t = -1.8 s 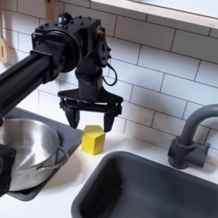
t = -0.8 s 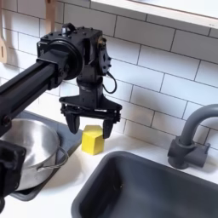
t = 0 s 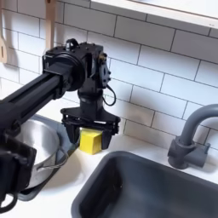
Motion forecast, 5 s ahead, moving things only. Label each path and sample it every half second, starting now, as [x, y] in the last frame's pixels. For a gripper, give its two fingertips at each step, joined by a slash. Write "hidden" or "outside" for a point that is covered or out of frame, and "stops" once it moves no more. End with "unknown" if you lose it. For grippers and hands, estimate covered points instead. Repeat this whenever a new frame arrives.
yellow block: [91, 139] [90, 139] [89, 142] [94, 132] [91, 122] [71, 118] [46, 115] [32, 117] [28, 130] [25, 142] [25, 145]
gripper: [78, 136]/[102, 140] [81, 138]/[99, 141] [80, 139]/[99, 142] [84, 132]/[104, 135] [82, 117]/[104, 120] [63, 112]/[88, 114] [35, 115]/[61, 118] [22, 117]/[46, 119] [17, 123]/[41, 126] [9, 123]/[40, 127] outside/[24, 108]

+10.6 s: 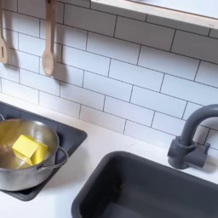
toy carrot: hidden hidden [9, 107] [10, 116] [13, 131] [16, 146] [20, 159] [22, 163] stops
gripper: outside outside outside outside/[4, 131] outside/[10, 138] outside/[12, 142] outside/[17, 139] outside/[9, 132] outside/[3, 131] outside/[10, 137] outside/[10, 132]

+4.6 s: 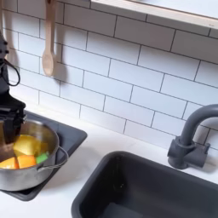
yellow block: [26, 149] [26, 149] [26, 149] [26, 148] [27, 147] [30, 147] [36, 146] [44, 139] [48, 133] [48, 131] [47, 130]
toy carrot: [22, 163] [22, 163] [22, 163] [22, 163] [24, 162] [28, 162] [34, 160] [44, 152] [50, 145] [50, 143] [50, 141]
steel pot: [23, 154] [23, 154] [23, 154] [23, 154] [24, 154] [26, 154] [30, 152] [38, 144] [43, 138] [42, 137] [42, 135]
gripper: outside/[10, 136] outside/[10, 132] outside/[6, 134] outside/[2, 138] outside outside outside [5, 129]/[6, 129] [9, 122]/[10, 123] [9, 120]/[9, 120] [0, 119]/[12, 120]

